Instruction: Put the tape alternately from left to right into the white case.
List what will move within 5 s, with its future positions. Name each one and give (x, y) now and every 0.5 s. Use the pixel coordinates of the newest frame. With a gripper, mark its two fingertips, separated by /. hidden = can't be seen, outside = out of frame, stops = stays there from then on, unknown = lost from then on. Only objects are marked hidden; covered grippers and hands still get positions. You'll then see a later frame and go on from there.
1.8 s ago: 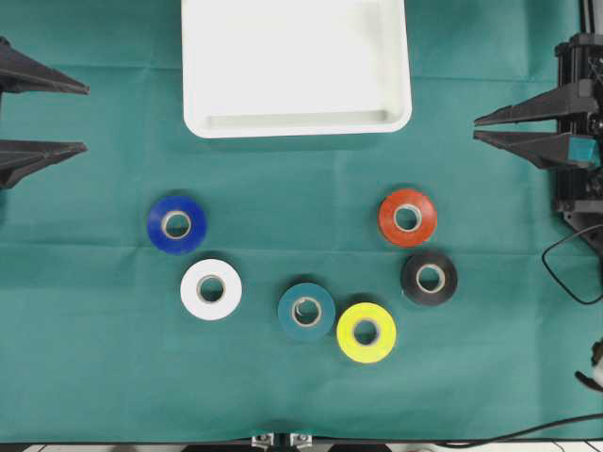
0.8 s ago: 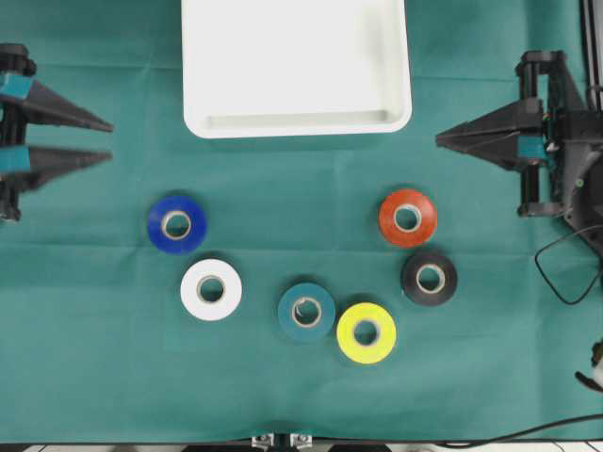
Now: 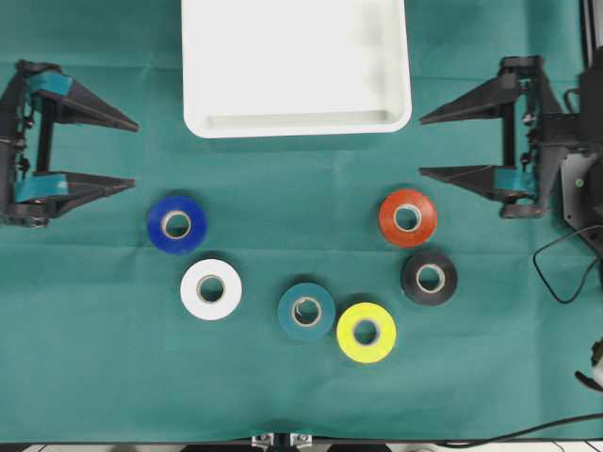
red tape roll: (407, 218) (407, 218) (407, 218) (407, 218) (407, 218) (407, 218) (407, 218) (407, 218) (404, 214) (401, 211) (390, 199)
robot's left gripper: (136, 129)/(132, 184) (170, 160)/(167, 209) (180, 178)/(179, 225) (178, 178)/(176, 225) (168, 180)/(167, 226) stops
robot's right gripper: (429, 175)/(427, 116) (388, 199)/(387, 144) (371, 209)/(371, 157) (379, 216)/(381, 165) (407, 216)/(413, 168) (408, 216)/(415, 168) (407, 220)/(414, 174) (398, 221)/(406, 177) (396, 207)/(399, 190) (394, 203)/(397, 186) (391, 197)/(394, 180)

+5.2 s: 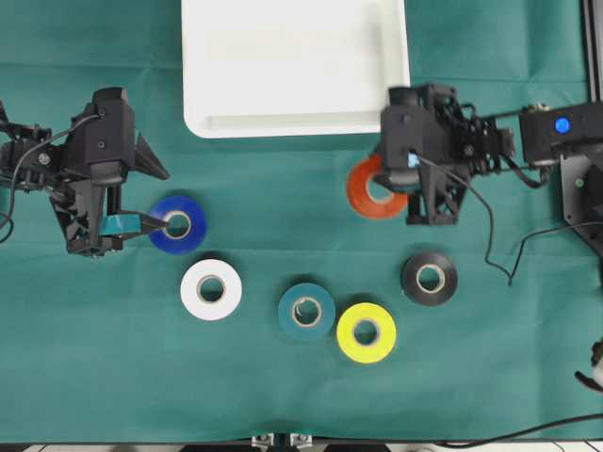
red tape roll: (378, 187) (354, 111) (358, 73) (357, 76) (356, 81) stops
robot's left gripper: (167, 179)/(167, 225) (167, 179)/(167, 225) (167, 180)/(167, 225) (167, 180)/(167, 226) (168, 180)/(167, 226) (167, 180)/(167, 226) (167, 180)/(167, 226) (167, 180)/(167, 225) (167, 180)/(167, 225) (167, 185)/(167, 231) (174, 203)/(172, 250)
robot's right gripper: (373, 178)/(375, 159) (351, 99)/(356, 80) (358, 59)/(365, 42) (357, 61)/(363, 44) (354, 78)/(370, 35) (355, 79)/(370, 36) (360, 112)/(371, 66) (371, 155)/(379, 109) (376, 198)/(379, 150) (376, 199)/(378, 152) (373, 202)/(376, 154)

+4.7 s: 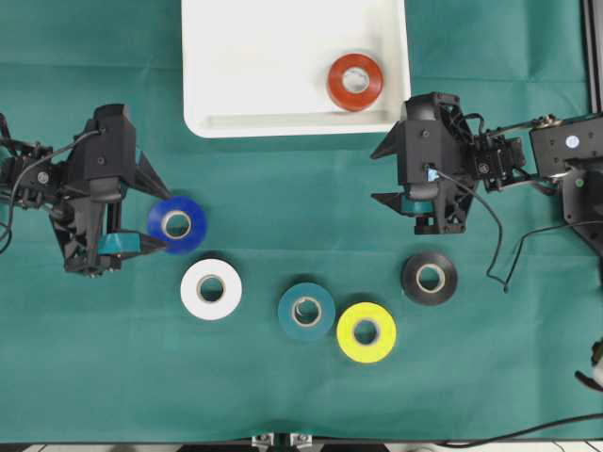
white tape roll: (211, 289) (211, 289) (211, 289) (211, 289) (212, 287) (213, 288) (225, 254) (234, 212) (232, 142) (231, 98) (233, 89)
robot's left gripper: (169, 199)/(168, 245) (195, 217)/(194, 262) (216, 242)/(212, 286) (222, 246)/(219, 288) (219, 264)/(219, 271) (220, 265)/(220, 270) (232, 254)/(232, 260) (241, 187)/(241, 192) (239, 104)/(239, 110) (234, 66)/(235, 72) (235, 62)/(236, 67)

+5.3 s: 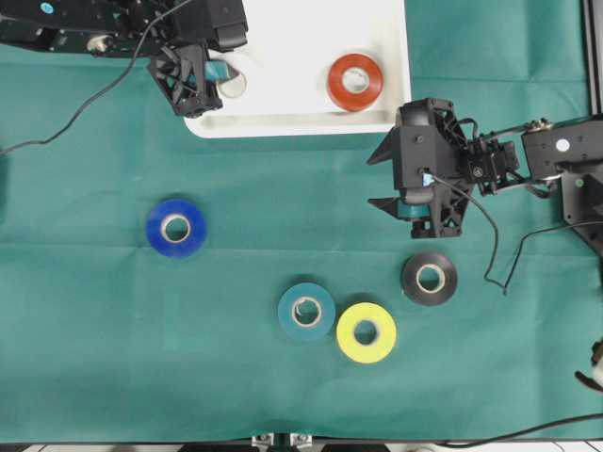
robot's left gripper: (236, 59)/(238, 69) (233, 39)/(243, 87) (229, 57)/(236, 107) (209, 121)/(207, 172) (192, 147)/(187, 198) stops
robot's right gripper: (371, 206)/(373, 159) (371, 206)/(373, 159) (371, 206)/(373, 159) (371, 206)/(373, 159) (371, 206)/(373, 159) (369, 209)/(371, 163) (371, 259)/(370, 211) (364, 325)/(357, 276) (361, 335)/(353, 287) (359, 333)/(353, 287) (359, 331)/(354, 286)

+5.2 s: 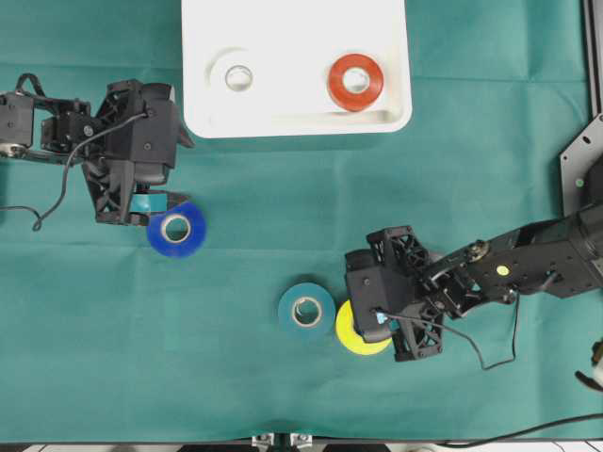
yellow tape roll: (365, 325) (363, 326) (358, 314) (337, 258) (317, 171) (309, 108) (299, 74) (300, 77) (297, 82) stops
robot's right gripper: (358, 318)/(356, 298) (356, 318)/(354, 301) (353, 305)/(352, 286) (332, 248)/(334, 230) (315, 151)/(319, 133) (305, 91)/(312, 75) (300, 63)/(307, 47) (299, 64)/(307, 49) (293, 78)/(314, 34) (293, 79)/(314, 34) (297, 103)/(316, 56)

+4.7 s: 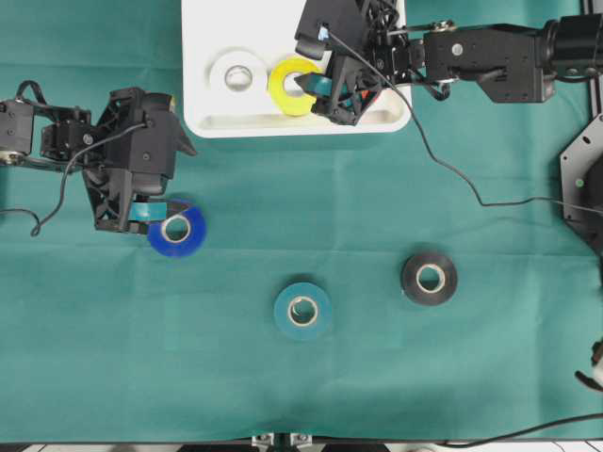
robot's left gripper: (194, 155)/(188, 207) (194, 155)/(187, 207) (194, 156)/(188, 207) (194, 156)/(188, 207) (187, 164)/(182, 215) (176, 174)/(174, 221) (178, 181)/(176, 227) (181, 209)/(180, 213) (181, 209)/(181, 213) (186, 205)/(186, 210) (192, 195)/(191, 199)
robot's right gripper: (295, 82)/(316, 37) (301, 124)/(317, 76) (321, 184)/(329, 132) (337, 199)/(342, 147) stops

